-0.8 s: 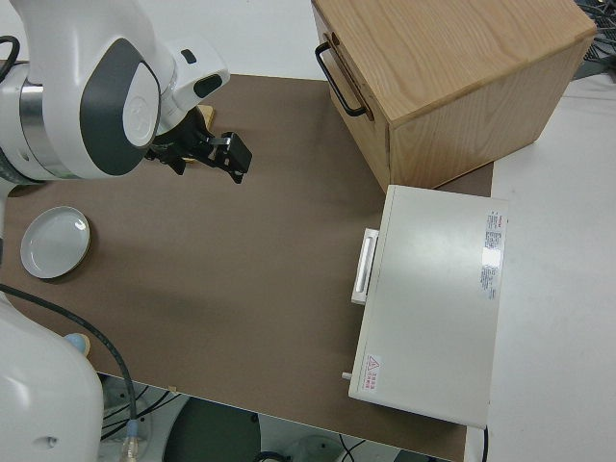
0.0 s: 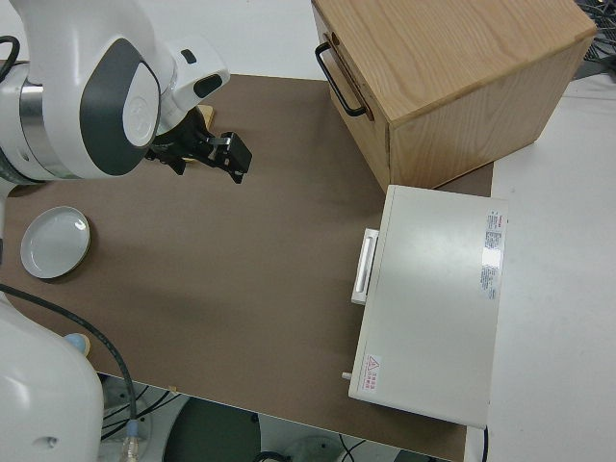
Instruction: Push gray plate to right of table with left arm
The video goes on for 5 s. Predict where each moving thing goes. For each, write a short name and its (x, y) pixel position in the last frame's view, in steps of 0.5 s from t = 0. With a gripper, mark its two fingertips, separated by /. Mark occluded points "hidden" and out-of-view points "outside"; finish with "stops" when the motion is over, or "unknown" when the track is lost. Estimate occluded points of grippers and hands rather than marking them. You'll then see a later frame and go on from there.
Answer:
gray plate: (55, 243) (55, 243) (55, 243) (55, 243) (55, 243) (55, 243) (55, 243) (55, 243) (55, 243) (61, 243) (68, 244)
left gripper: outside outside outside outside outside (23, 238)/(0, 251) (28, 242)/(0, 255) (32, 246)/(7, 256) (35, 250)/(16, 256) (39, 251)/(26, 256) (44, 253)/(35, 256)

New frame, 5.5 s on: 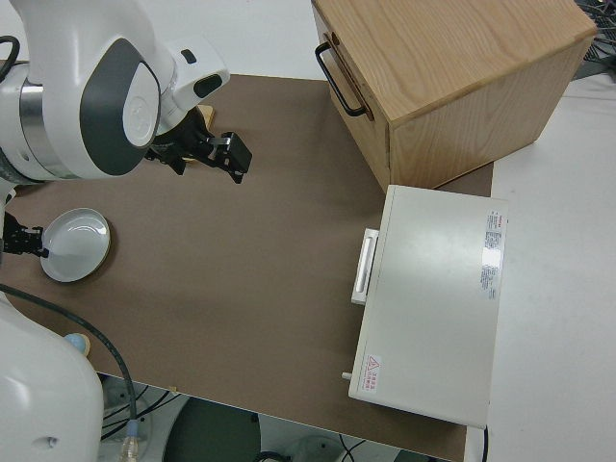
gray plate: (75, 244) (89, 248) (111, 249) (136, 251) (163, 250) (190, 248) (200, 247) stops
left gripper: (48, 254)/(44, 256) (62, 257)/(58, 259) (84, 258)/(80, 260) (108, 257)/(105, 259) (134, 256)/(130, 258) (161, 255)/(157, 257) (152, 247)/(140, 251) (125, 234)/(102, 243) (99, 221)/(64, 235) outside outside

